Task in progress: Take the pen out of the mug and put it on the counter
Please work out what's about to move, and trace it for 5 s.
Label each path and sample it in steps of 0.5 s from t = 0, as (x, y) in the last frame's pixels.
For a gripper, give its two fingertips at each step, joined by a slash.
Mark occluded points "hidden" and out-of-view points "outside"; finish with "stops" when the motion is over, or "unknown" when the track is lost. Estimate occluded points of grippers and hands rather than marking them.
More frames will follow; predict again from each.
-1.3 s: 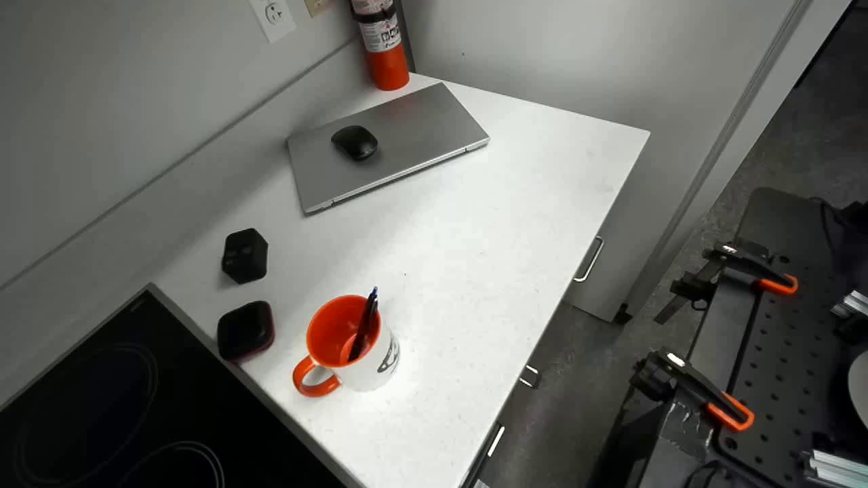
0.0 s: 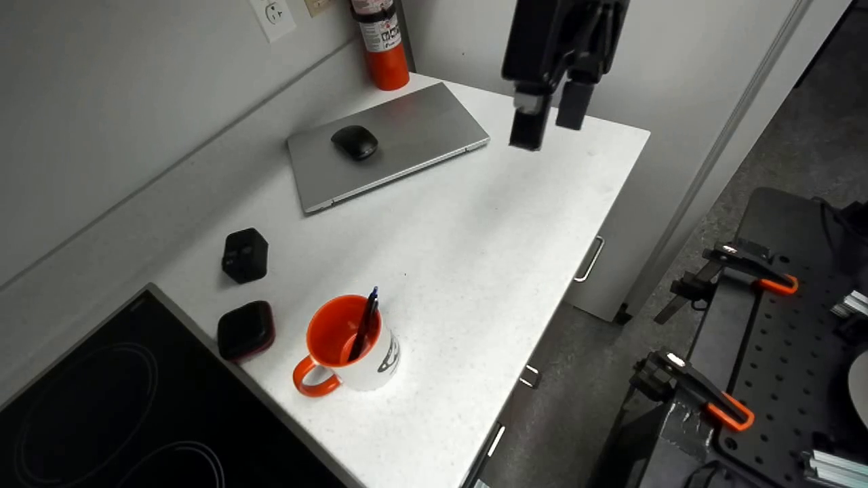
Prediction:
black pen: (364, 327) (364, 327) (364, 327) (364, 327) (364, 327) (364, 327) (364, 327) (364, 327) (360, 326) (355, 318) (367, 293)
gripper: (568, 126)/(527, 145) (544, 127)/(502, 141) (478, 183)/(429, 201) (416, 230)/(365, 255) (418, 234)/(367, 260) (416, 259)/(365, 287) (405, 278)/(354, 307) (388, 294)/(367, 306) (373, 298)/(366, 302) (367, 291)/(360, 294) (384, 247)/(377, 250)

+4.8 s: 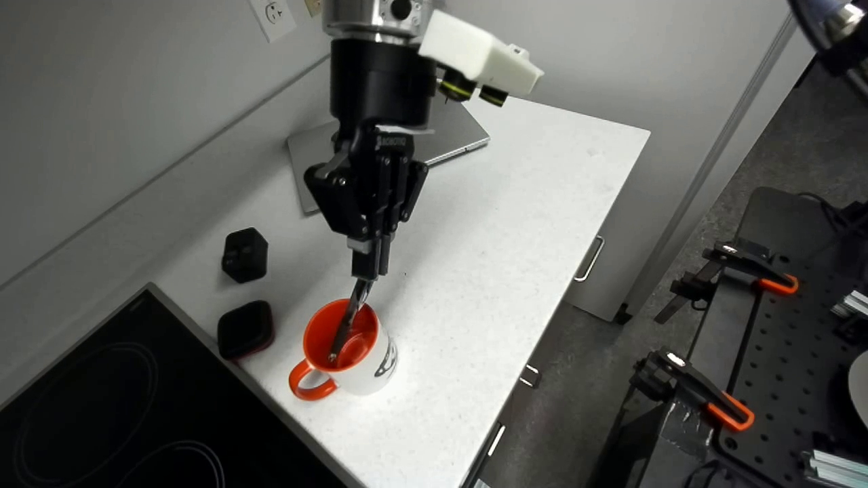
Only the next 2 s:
black pen: (351, 310) (390, 267) (429, 224) (427, 252) (406, 277)
gripper: (374, 271)/(366, 275) (416, 212)/(409, 213) (445, 211)/(439, 213) (457, 251)/(443, 257) (469, 232)/(426, 245)

